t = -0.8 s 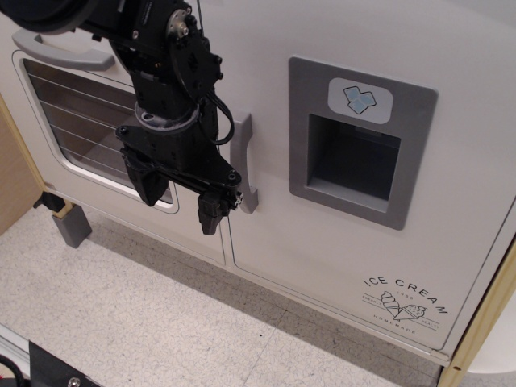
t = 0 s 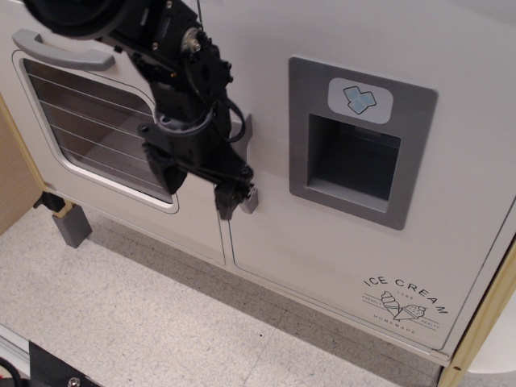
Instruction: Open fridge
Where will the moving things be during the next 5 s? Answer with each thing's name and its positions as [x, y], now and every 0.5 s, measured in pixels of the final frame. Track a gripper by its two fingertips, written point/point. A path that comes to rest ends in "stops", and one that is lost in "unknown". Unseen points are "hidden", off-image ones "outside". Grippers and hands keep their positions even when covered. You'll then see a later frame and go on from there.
white fridge door: [355, 153] [354, 155] [353, 158] [352, 160] [350, 165] [348, 170] [345, 176] [345, 176] [345, 176] [339, 191] [333, 231]
black robot gripper: [173, 193]/[226, 219] [187, 185]/[231, 204] [202, 177]/[236, 190] [216, 169]/[241, 175] [172, 157]/[208, 160] [114, 146]/[167, 145] [55, 134]/[125, 130] [31, 84]/[100, 69] [88, 78]/[155, 62] [107, 108]/[174, 94] [111, 183]/[180, 165]

